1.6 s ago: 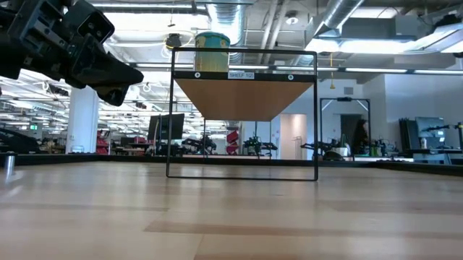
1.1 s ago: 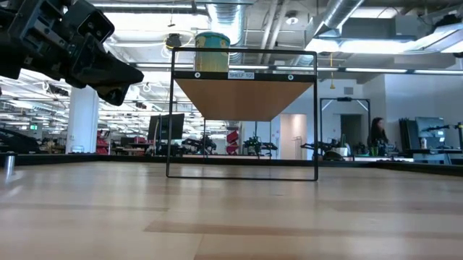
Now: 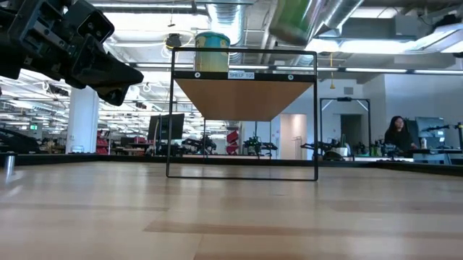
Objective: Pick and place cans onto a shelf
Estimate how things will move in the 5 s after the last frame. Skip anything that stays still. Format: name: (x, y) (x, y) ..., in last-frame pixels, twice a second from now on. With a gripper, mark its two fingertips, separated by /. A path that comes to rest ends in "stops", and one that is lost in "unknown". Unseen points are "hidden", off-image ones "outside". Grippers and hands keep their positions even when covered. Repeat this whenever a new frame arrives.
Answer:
green labeled can: (296, 14) (285, 35) (276, 52) (276, 53) (276, 53) (275, 53) (270, 53) stops
robot's left gripper: (141, 78)/(141, 78) (140, 79)/(140, 79) (139, 81)/(139, 81) (139, 81)/(139, 81) (138, 83)/(138, 83) (138, 86)/(138, 86) (138, 86)/(138, 86) (142, 86)/(142, 86) (158, 82)/(158, 82) (152, 75)/(152, 75) (144, 74)/(144, 74)
robot's right gripper: outside (304, 17)/(304, 17) (294, 35)/(293, 35) (296, 36)/(290, 35) (291, 21)/(287, 20) (317, 41)/(317, 41) (296, 59)/(296, 59) (304, 54)/(304, 54) (326, 48)/(326, 48) (342, 66)/(342, 66) (356, 72)/(356, 72)

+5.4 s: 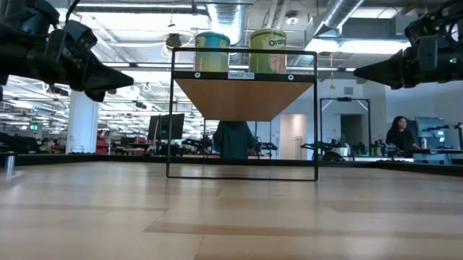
robot's left gripper: (133, 82)/(133, 82) (126, 72)/(126, 72) (128, 72)/(128, 72) (128, 72)/(128, 72) (129, 77)/(129, 77) stops

